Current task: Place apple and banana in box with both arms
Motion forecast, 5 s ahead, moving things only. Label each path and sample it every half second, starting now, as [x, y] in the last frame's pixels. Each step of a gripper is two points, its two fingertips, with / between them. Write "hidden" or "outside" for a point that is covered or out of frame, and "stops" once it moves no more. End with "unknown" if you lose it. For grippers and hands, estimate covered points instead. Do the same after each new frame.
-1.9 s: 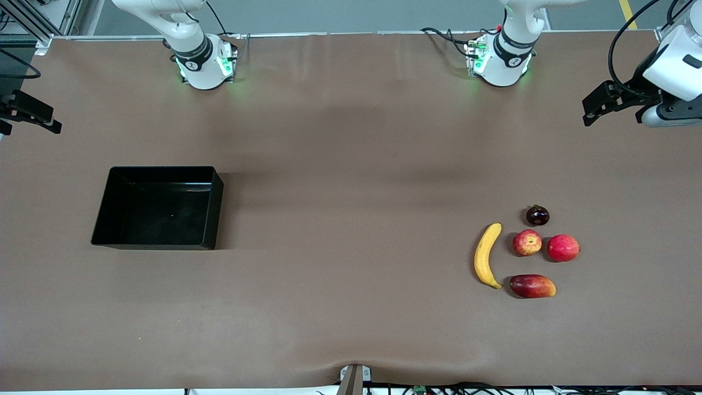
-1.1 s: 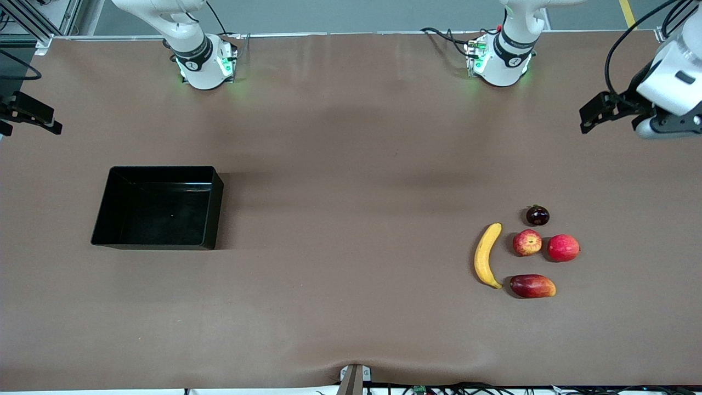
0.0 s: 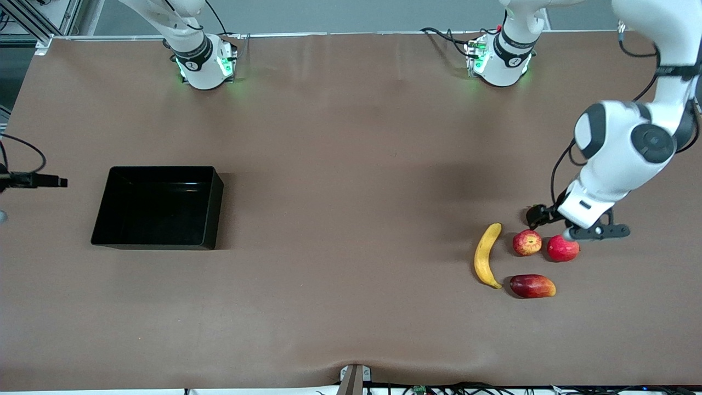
black box: [158, 207] [158, 207] [158, 206] [161, 203] [179, 201] [227, 198] [298, 194] [361, 196] [381, 198] stops
red-yellow apple: [528, 242] [528, 242] [528, 242] [528, 242] [528, 242] [528, 239] [526, 227] [517, 210] [511, 203] hidden hidden
robot's left gripper: [532, 228]/[565, 226] [519, 245]/[548, 243] [515, 247]/[544, 245] [522, 246]/[551, 244] [517, 244]/[543, 243] [518, 244]/[539, 243] [514, 228]/[539, 227] [506, 210]/[533, 209] [499, 202]/[527, 201] [497, 206]/[525, 206] [452, 197]/[478, 197]
robot's right gripper: [32, 183]/[65, 183] [70, 204]/[99, 202] [93, 209]/[109, 207] [103, 206]/[105, 206] [114, 207]/[115, 206] [158, 206]/[159, 206] [240, 198]/[242, 197] [304, 190]/[306, 190] [328, 189]/[331, 190] [311, 188]/[335, 191] [249, 192]/[282, 196]

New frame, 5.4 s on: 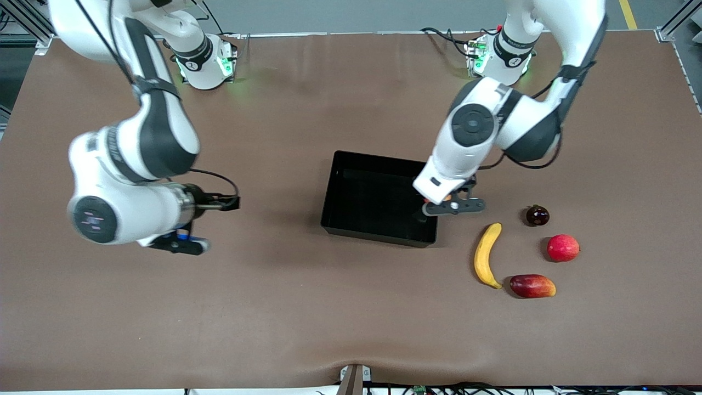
robot's left gripper: [424, 196]/[449, 194] [409, 196]/[433, 193] [401, 201]/[424, 198] [395, 198]/[416, 194] [397, 198]/[418, 193] [397, 198]/[417, 193] [398, 196]/[419, 191] [396, 198]/[424, 190] [404, 200]/[437, 191] [455, 225]/[490, 222] [469, 243]/[501, 246]
robot's right gripper: [201, 193]/[236, 198] [129, 195]/[168, 197] [81, 187]/[122, 186] [37, 160]/[81, 158] [26, 129]/[72, 127] [22, 132]/[69, 130] [13, 137]/[61, 135] stops

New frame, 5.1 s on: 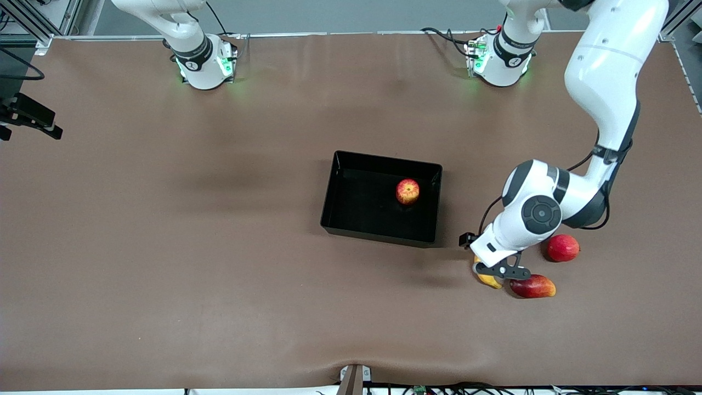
yellow banana: [486, 256] [486, 256] [484, 256] [478, 245] [469, 230] [432, 219] [393, 208] [362, 200] stops
robot's left gripper: [467, 247]/[499, 251] [465, 253]/[488, 257] [469, 253]/[491, 256] [476, 253]/[488, 255] [456, 226]/[470, 228] [412, 205]/[425, 207] [365, 187]/[377, 190] [348, 196]/[360, 198] [346, 199]/[357, 202] [347, 199]/[358, 202] [343, 202]/[362, 207]

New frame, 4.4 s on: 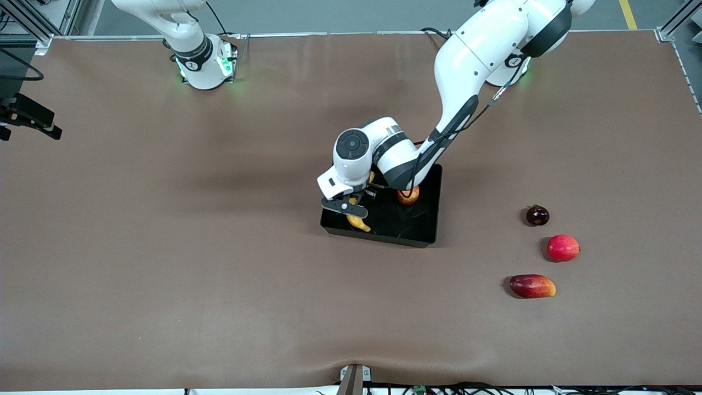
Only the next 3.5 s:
robot's left gripper: [347, 199]/[358, 202] [345, 201]/[361, 205] [350, 202]/[381, 208] [437, 203]/[479, 200] [515, 179]/[562, 172] [560, 144]/[610, 138] [574, 122]/[623, 117] [588, 113]/[638, 109]

